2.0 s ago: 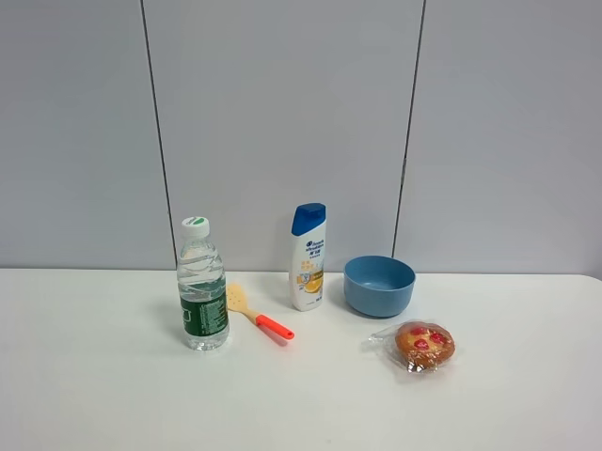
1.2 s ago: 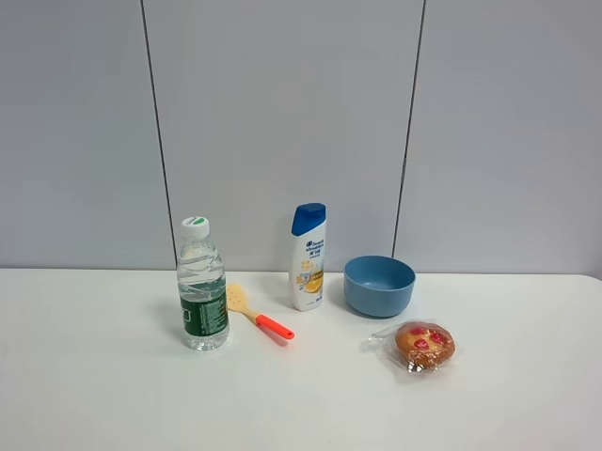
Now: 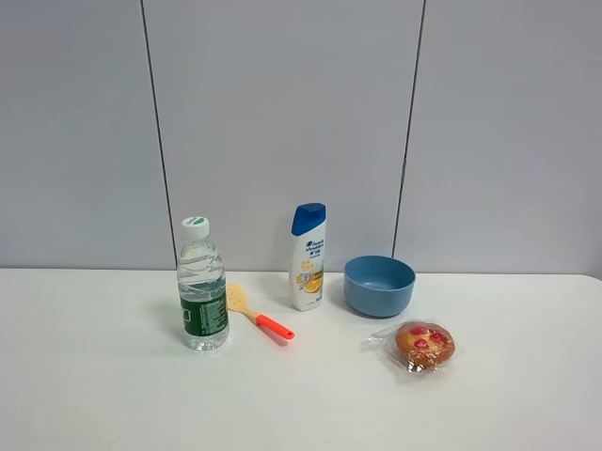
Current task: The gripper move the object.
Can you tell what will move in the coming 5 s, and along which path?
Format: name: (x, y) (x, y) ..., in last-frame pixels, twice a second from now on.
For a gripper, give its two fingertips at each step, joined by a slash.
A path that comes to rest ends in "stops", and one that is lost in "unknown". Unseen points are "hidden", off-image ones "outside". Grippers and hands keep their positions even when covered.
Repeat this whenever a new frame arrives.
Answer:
black robot gripper: outside outside outside (336, 195)/(339, 192) (268, 259)/(272, 256) (221, 285)/(227, 281) (203, 291)/(216, 285) (188, 296)/(211, 286) (175, 296)/(212, 284) stops

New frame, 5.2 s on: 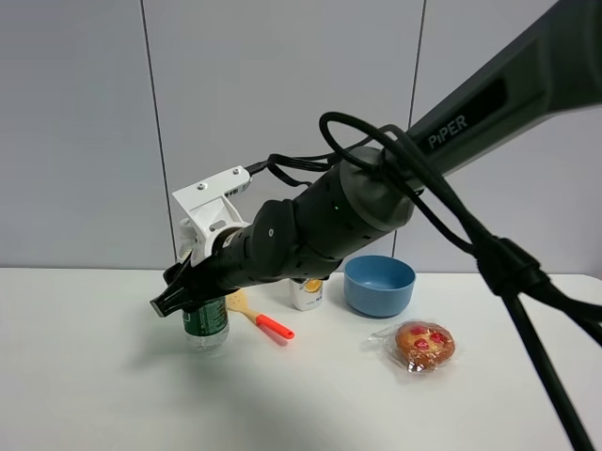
clear water bottle with green label: (202, 287) (214, 274) (280, 199) (347, 124) (413, 135) (467, 260) (471, 329) (461, 386) (460, 379) (458, 372) (456, 367)
black robot gripper: (170, 295)/(208, 283) (182, 278)/(219, 267) (243, 196)/(286, 185) (305, 114)/(353, 103) (368, 122)/(418, 111) (425, 251)/(470, 238) (435, 328)/(479, 308) (428, 386)/(468, 362) (426, 379)/(467, 356) (424, 372)/(466, 350) (422, 366)/(466, 345)

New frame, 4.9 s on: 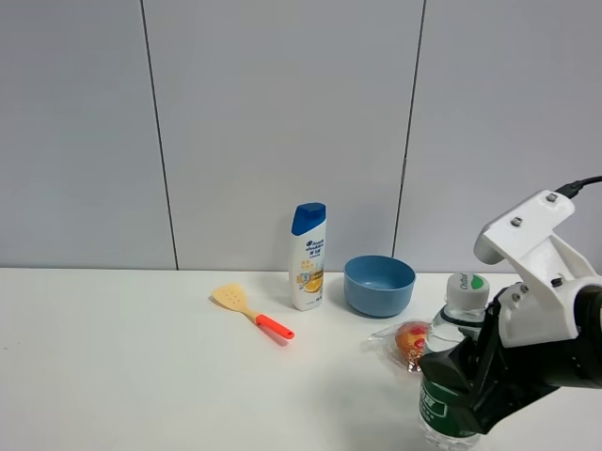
black robot gripper: (422, 366)/(466, 346) (420, 363)/(468, 343) (415, 360)/(468, 336) (411, 340)/(461, 319) (431, 272)/(464, 257) (464, 169)/(472, 162) (530, 51)/(533, 43) outside outside outside outside

